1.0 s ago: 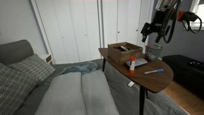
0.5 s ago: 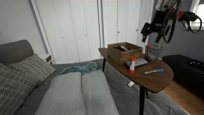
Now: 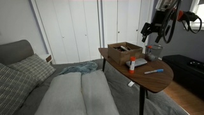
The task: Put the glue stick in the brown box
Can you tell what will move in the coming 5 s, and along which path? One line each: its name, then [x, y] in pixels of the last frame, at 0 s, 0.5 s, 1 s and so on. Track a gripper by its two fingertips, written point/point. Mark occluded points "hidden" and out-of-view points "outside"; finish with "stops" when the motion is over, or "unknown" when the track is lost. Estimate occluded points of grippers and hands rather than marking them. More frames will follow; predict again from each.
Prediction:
gripper: [156, 42]/[144, 42] [156, 42]/[144, 42] [156, 42]/[144, 42] [156, 42]/[144, 42] [156, 42]/[144, 42] [156, 42]/[144, 42] [156, 42]/[144, 42] [156, 42]/[144, 42] [154, 43]/[142, 43] [152, 49]/[139, 49] [141, 54]/[129, 54]

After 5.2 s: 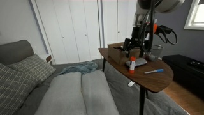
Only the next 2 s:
white and orange glue stick: [132, 65] [132, 65] [134, 65] [143, 43] [145, 20]
gripper: [140, 57]/[128, 57] [134, 62]/[127, 63] [136, 63]/[132, 63] [147, 40]/[142, 39] [148, 19]/[145, 18]

